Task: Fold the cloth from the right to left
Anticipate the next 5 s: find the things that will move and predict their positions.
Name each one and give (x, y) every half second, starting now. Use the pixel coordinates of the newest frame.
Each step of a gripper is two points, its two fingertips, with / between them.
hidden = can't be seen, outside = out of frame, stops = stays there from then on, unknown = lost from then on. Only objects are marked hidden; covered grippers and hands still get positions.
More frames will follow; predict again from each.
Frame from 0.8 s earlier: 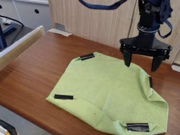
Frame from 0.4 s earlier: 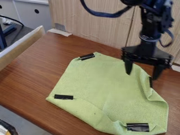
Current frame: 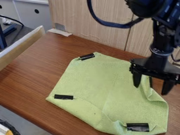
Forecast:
green cloth with black tape: (109, 94) (109, 94) (111, 95) (112, 96) (113, 96) (113, 95) (109, 87) (105, 82) (100, 81) (95, 81) (91, 81)
black robot gripper: (137, 87)/(163, 95) (138, 111)/(165, 123) (142, 122)/(164, 132) (145, 128)/(162, 134) (148, 129)/(155, 131) (148, 122)/(154, 124) (144, 92)/(149, 93) (126, 67)/(130, 67) (105, 64)/(108, 65) (86, 66)/(90, 66) (76, 70)/(82, 70)

